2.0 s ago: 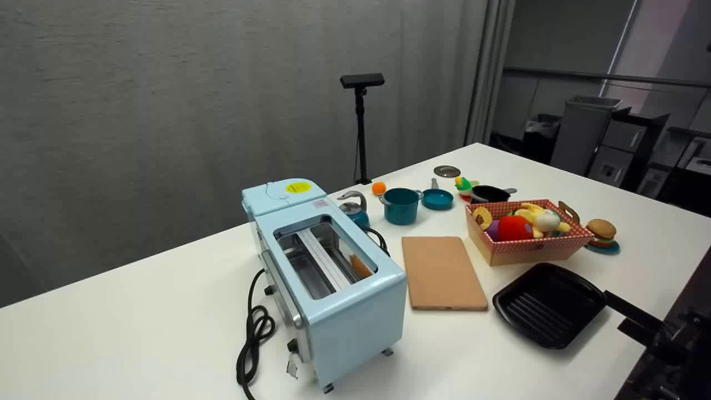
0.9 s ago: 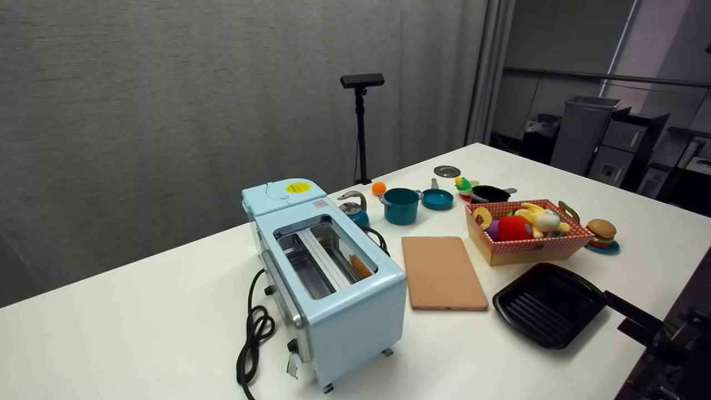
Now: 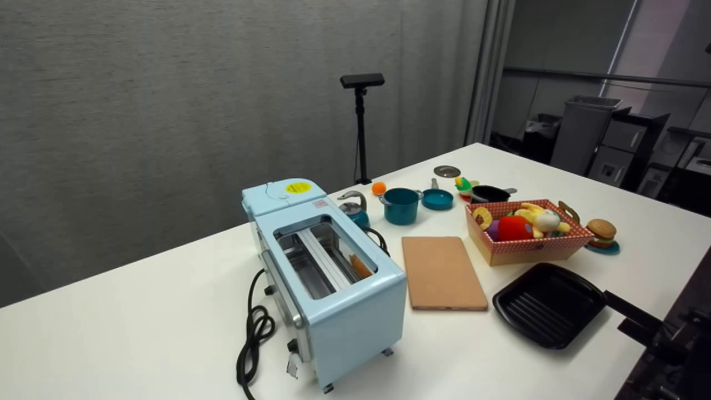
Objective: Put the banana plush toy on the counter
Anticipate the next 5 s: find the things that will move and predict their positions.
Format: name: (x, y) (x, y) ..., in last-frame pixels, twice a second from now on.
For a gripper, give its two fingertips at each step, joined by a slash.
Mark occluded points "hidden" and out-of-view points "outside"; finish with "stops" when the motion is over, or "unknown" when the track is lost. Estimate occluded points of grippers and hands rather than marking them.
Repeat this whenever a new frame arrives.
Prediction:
gripper: outside outside outside outside/(698, 55) (690, 61)/(651, 52) (661, 74)/(614, 71) (635, 110)/(588, 103) (602, 132)/(558, 124) (583, 136)/(541, 129) (579, 143)/(539, 135) (579, 153)/(539, 146)

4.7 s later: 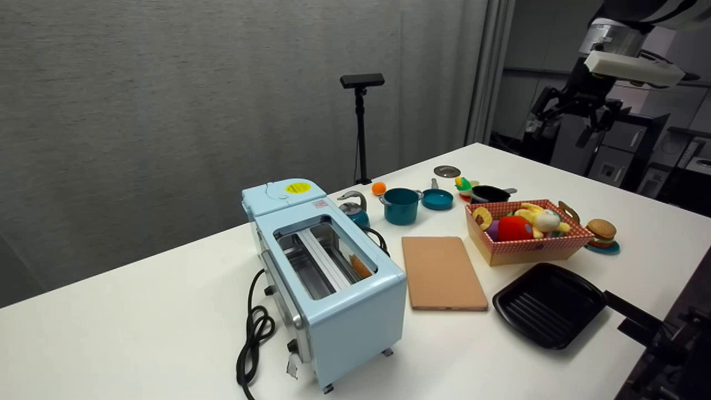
gripper: (578, 147)/(538, 139) (579, 160)/(539, 152) (575, 169)/(535, 161) (569, 180)/(530, 171) (565, 186)/(526, 177) (562, 188)/(523, 179) (559, 202)/(520, 194) (558, 209)/(520, 201) (560, 211)/(524, 203) (560, 215)/(524, 207) (558, 217)/(529, 210)

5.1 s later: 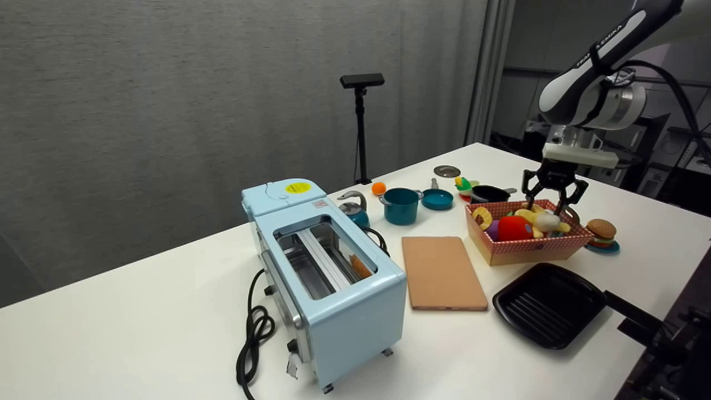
yellow banana plush toy: (541, 220) (539, 222) (532, 221) (518, 206) (506, 199) (494, 201) (478, 206) (462, 211) (462, 230) (465, 252) (470, 257)
gripper: (557, 216)/(530, 211) (545, 216)/(540, 215) (539, 216)/(537, 216) (523, 199)/(521, 198) (509, 189)/(508, 189) (496, 189)/(495, 189) (476, 189)/(474, 190) (462, 200)/(460, 200) (454, 208)/(453, 208) (462, 205)/(446, 210) (472, 197)/(439, 209)

